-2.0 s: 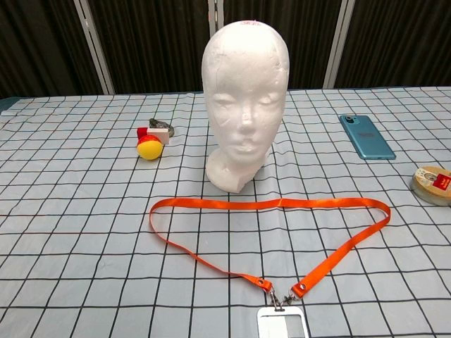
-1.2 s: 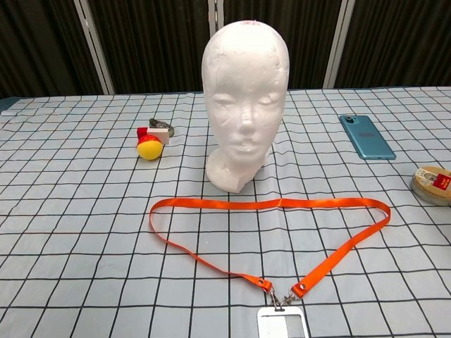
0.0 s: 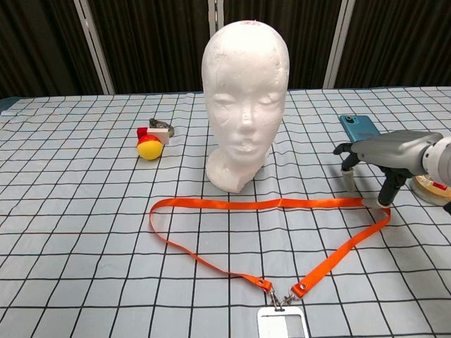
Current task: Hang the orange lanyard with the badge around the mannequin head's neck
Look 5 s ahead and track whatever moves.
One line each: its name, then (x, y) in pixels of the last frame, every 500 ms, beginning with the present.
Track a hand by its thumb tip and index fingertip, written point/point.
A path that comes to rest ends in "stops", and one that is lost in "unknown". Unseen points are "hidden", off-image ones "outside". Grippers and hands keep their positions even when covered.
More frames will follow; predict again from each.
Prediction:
orange lanyard with badge: (273, 254) (274, 254) (274, 254) (276, 252) (274, 252) (274, 252) (273, 253) (273, 254) (274, 249) (271, 232) (258, 179)
left robot hand: outside outside outside (60, 167)/(85, 127) (138, 186)/(152, 168) (172, 204)/(183, 194) (175, 208)/(183, 201) (175, 208)/(178, 204) (170, 200)/(173, 196) (153, 163)/(156, 158) (135, 84)/(138, 78)
right robot hand: (363, 201)/(351, 192) (369, 208)/(362, 197) (367, 203)/(364, 196) (366, 198)/(365, 192) (361, 197)/(359, 191) (359, 199)/(357, 194) (360, 199)/(358, 194) (360, 199)/(358, 194) (369, 189)/(366, 183) (376, 153)/(372, 147) (362, 70)/(358, 64)

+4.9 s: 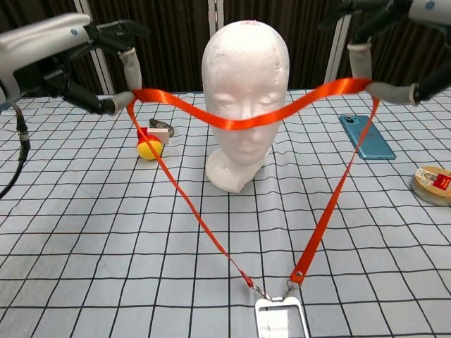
orange lanyard with badge: (259, 195) (254, 116) (256, 104) (256, 93) (277, 154) (271, 165) (271, 165) (271, 165) (271, 165) (271, 165) (273, 179)
left robot hand: (133, 96)/(136, 89) (141, 39)/(144, 34) (142, 12)/(144, 6) (147, 27)/(148, 20) (156, 79)/(156, 31) (128, 73)/(134, 16) (7, 21)/(0, 0) outside outside outside outside
right robot hand: (367, 87)/(363, 80) (343, 1)/(340, 0) outside outside (345, 54)/(342, 0) (381, 21)/(373, 0) (410, 37)/(426, 0) (409, 135)/(352, 141) (330, 180)/(287, 186) (317, 195)/(286, 202) (341, 231)/(294, 241)

